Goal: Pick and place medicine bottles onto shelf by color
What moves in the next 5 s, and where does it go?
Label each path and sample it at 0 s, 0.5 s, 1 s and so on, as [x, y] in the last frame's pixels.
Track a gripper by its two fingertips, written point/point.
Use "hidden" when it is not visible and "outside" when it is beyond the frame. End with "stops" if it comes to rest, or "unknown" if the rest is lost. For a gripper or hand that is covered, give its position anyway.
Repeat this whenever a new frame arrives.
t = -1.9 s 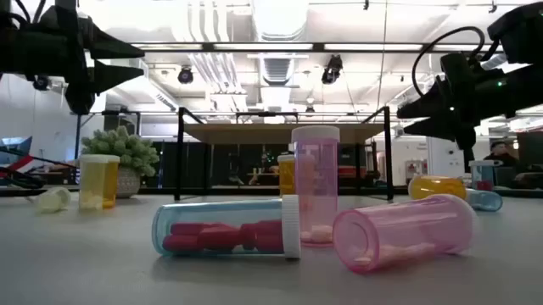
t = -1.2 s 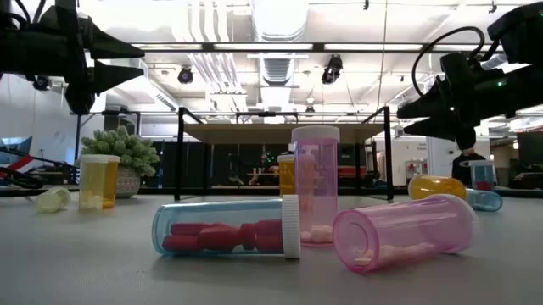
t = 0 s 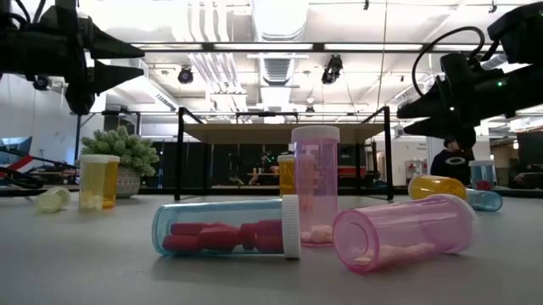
robot's left gripper: [144, 76]/[145, 62] [144, 76]/[145, 62] [144, 76]/[145, 62] [144, 76]/[145, 62] [144, 77]/[145, 63] [138, 28]/[135, 9] outside outside outside outside [218, 65]/[226, 57]

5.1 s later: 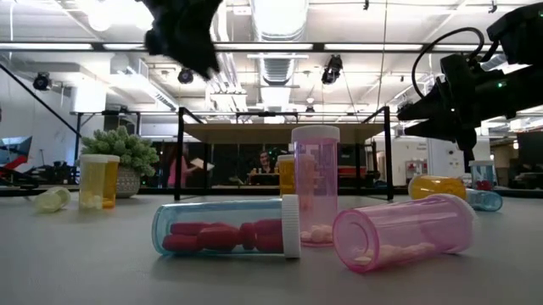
orange pill bottle with white cap: [105, 181] [105, 181] [105, 181] [105, 181] [106, 181] [106, 181] [119, 171] [150, 146] [193, 112] [227, 87] [226, 108]
robot's left gripper: [204, 82]/[213, 76] [134, 116]/[149, 115] [104, 141]/[128, 144] [96, 148]/[129, 149] [80, 166]/[115, 168] [86, 173]/[110, 174] [101, 168]/[120, 167] [155, 127]/[170, 120] [205, 85]/[216, 74] [219, 89]/[229, 84] [218, 107]/[225, 105]

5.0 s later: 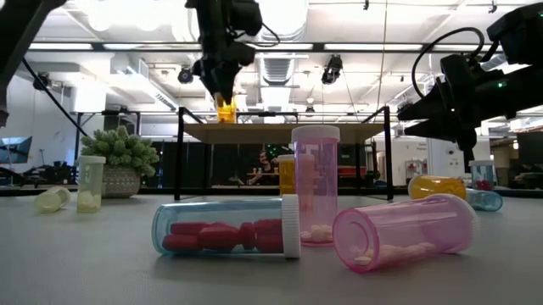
orange pill bottle with white cap: [226, 108] [222, 117] stops
robot's left gripper: [218, 107]/[225, 105] [218, 114]/[222, 114] [216, 115]/[221, 115] [214, 116]/[219, 115] [214, 116]/[220, 115] [228, 109]/[235, 109] [219, 89]/[229, 86] [212, 101]/[223, 96] [210, 108]/[221, 104] [212, 112]/[223, 109] [217, 115]/[229, 112]

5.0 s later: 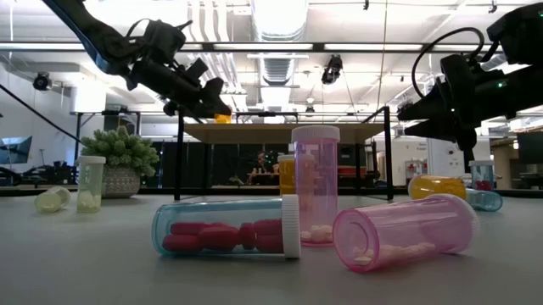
robot's left gripper: [217, 115]/[229, 112] [216, 115]/[229, 113] [217, 116]/[231, 114] [220, 117]/[234, 115] [217, 116]/[230, 115] [220, 114]/[230, 113] [224, 117]/[234, 116] [222, 118]/[232, 117] [221, 115]/[234, 113] [216, 111]/[228, 108] [208, 104]/[219, 101]

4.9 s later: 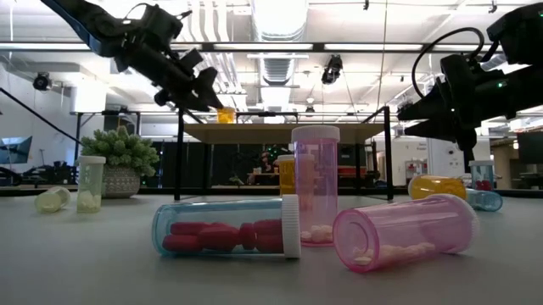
pale yellow pill bottle with white cap: [91, 184] [91, 184] [91, 184] [91, 184] [91, 184] [91, 184] [91, 184] [92, 184] [96, 182] [153, 144] [211, 109]
robot's left gripper: [208, 108]/[220, 105] [214, 98]/[222, 92] [229, 78]/[235, 60] [223, 85]/[236, 62] [154, 109]/[176, 86] [93, 136]/[109, 128] [89, 157]/[101, 155] [87, 166]/[96, 166] [93, 163]/[99, 163] [146, 131]/[154, 127] [214, 89]/[221, 83]

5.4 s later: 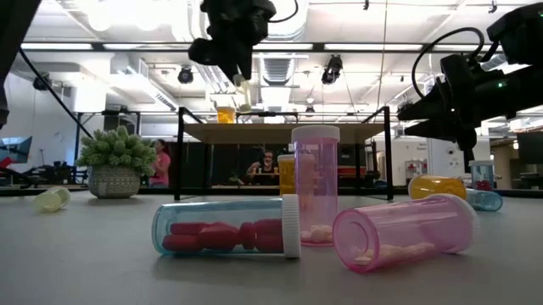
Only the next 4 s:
pale yellow pill bottle with white cap: [243, 93] [237, 100] [231, 107] [226, 114] stops
robot's left gripper: [237, 85]/[245, 80] [228, 94]/[234, 91] [218, 102]/[223, 100] [218, 104]/[224, 101] [221, 104]/[229, 101] [223, 92]/[231, 89] [226, 87]/[234, 82] [218, 95]/[227, 92] [221, 107]/[230, 105]

